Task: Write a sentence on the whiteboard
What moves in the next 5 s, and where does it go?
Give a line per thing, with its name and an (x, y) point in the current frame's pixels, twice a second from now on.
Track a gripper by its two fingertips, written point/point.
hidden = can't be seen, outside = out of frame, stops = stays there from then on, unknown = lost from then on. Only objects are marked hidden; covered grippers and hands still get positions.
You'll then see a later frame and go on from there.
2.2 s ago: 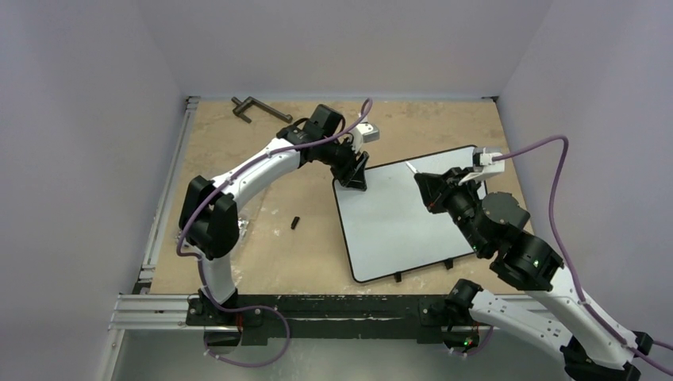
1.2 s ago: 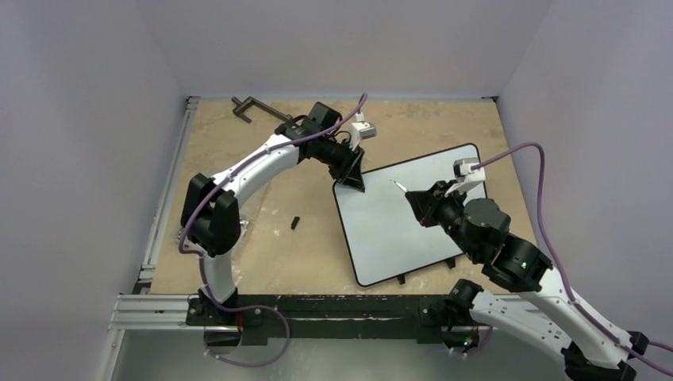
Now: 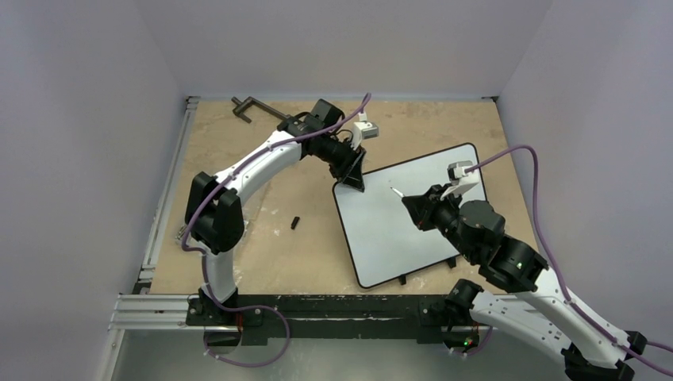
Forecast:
white marker pen: (406, 198) (394, 207) (382, 211) (383, 208) (383, 205) (383, 201) (382, 197) (383, 198) (385, 202) (382, 218) (384, 213)
robot's right gripper: (404, 197)/(407, 197) (392, 205)/(395, 205) (380, 210)/(382, 209) (382, 206)/(384, 205) (381, 199)/(383, 198) (382, 198)/(384, 197) (378, 194)/(381, 193) (378, 191)/(381, 191) (383, 201)/(385, 200) (380, 217)/(383, 216) (386, 209)/(388, 208)

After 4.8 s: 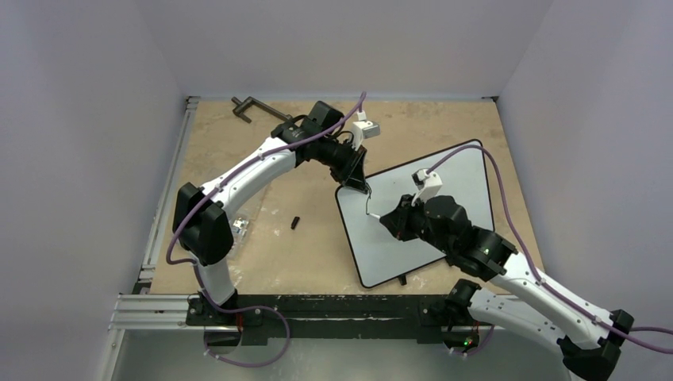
white marker pen: (384, 221) (385, 197) (387, 193) (385, 197) (383, 201) (386, 208) (392, 213) (396, 208) (399, 201) stops
robot's right gripper: (383, 218)/(385, 217) (384, 194)/(386, 194) (386, 189)/(389, 188) (390, 196)/(393, 196) (382, 200)/(384, 200) (385, 205)/(388, 205) (391, 213)/(394, 213) (395, 208)/(398, 208) (397, 198)/(400, 197) (406, 198)/(408, 198) (403, 200)/(405, 199)

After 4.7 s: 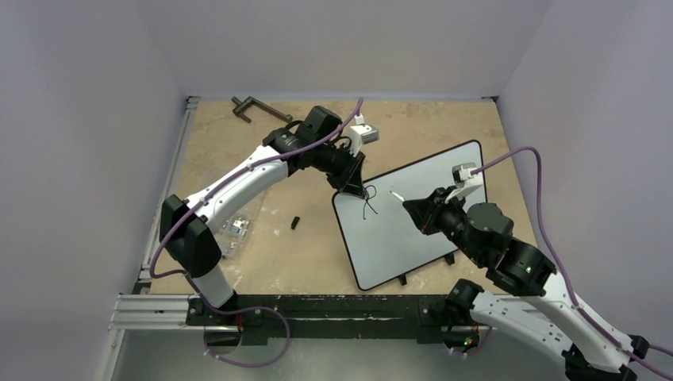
robot's right gripper: (405, 201)/(408, 200) (398, 199)/(401, 198) (396, 200)/(399, 200) (396, 205)/(399, 205) (397, 212)/(399, 212) (395, 200)/(398, 200) (393, 193)/(395, 192) (397, 190)/(400, 190) (410, 189)/(413, 189) (413, 189)/(416, 189) (407, 187)/(410, 187)

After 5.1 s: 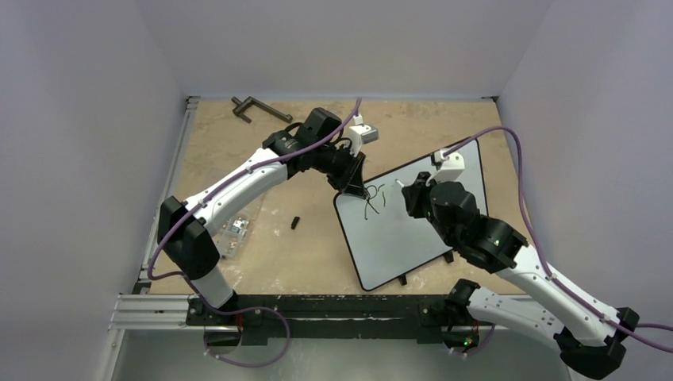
white marker pen: (407, 190) (408, 196) (409, 201) (410, 207) (408, 208) (405, 208) (411, 199) (417, 195) (422, 191) (428, 183) (427, 184)
robot's right gripper: (405, 188)/(408, 188) (401, 193)/(403, 193) (404, 200)/(407, 200) (409, 204)/(412, 204) (407, 206)/(409, 206) (401, 205)/(404, 205) (411, 194)/(413, 194) (416, 192)/(419, 192) (417, 189)/(420, 189) (434, 166)/(437, 167) (424, 184)/(427, 184)

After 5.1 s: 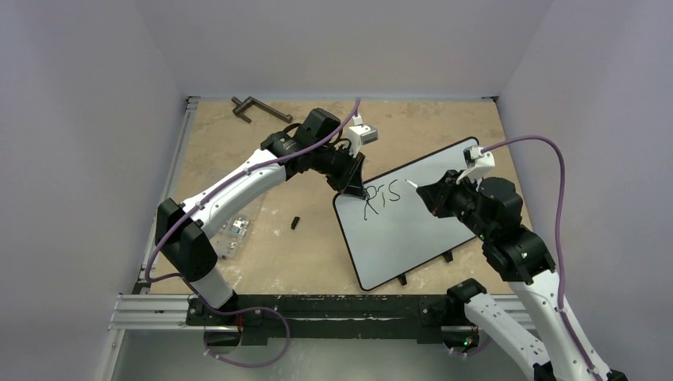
white marker pen: (421, 189) (418, 195) (419, 193) (420, 191) (419, 189) (415, 190) (415, 196) (420, 201) (425, 198) (429, 195) (451, 182)
robot's right gripper: (419, 188)/(422, 188) (416, 194)/(418, 194) (418, 191)/(421, 191) (419, 189)/(421, 189) (418, 186)/(420, 186) (413, 188)/(416, 187) (414, 193)/(416, 193) (419, 199)/(421, 199) (425, 196)/(427, 197) (427, 192)/(430, 193) (448, 175)/(450, 175)

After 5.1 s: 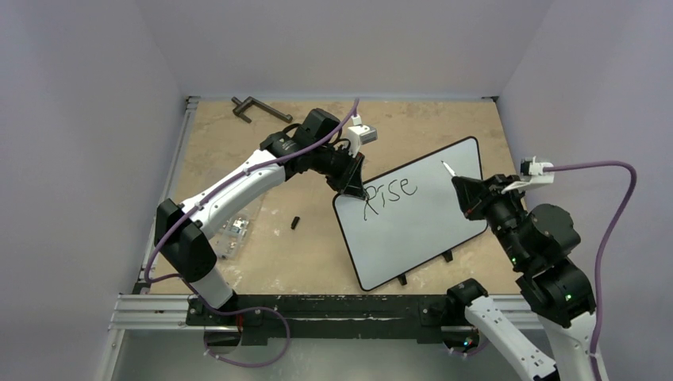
white marker pen: (456, 179) (438, 190) (409, 210) (383, 231) (379, 254) (382, 247) (377, 243) (374, 243) (375, 249) (375, 251) (375, 242)
robot's right gripper: (455, 175)/(458, 175) (436, 185)/(439, 185) (421, 208)/(423, 208) (381, 228)/(383, 227) (375, 253)/(378, 252) (382, 242)/(385, 241) (377, 236)/(380, 235) (369, 240)/(371, 240) (369, 249)/(372, 248) (373, 248)/(376, 247) (372, 236)/(375, 235)

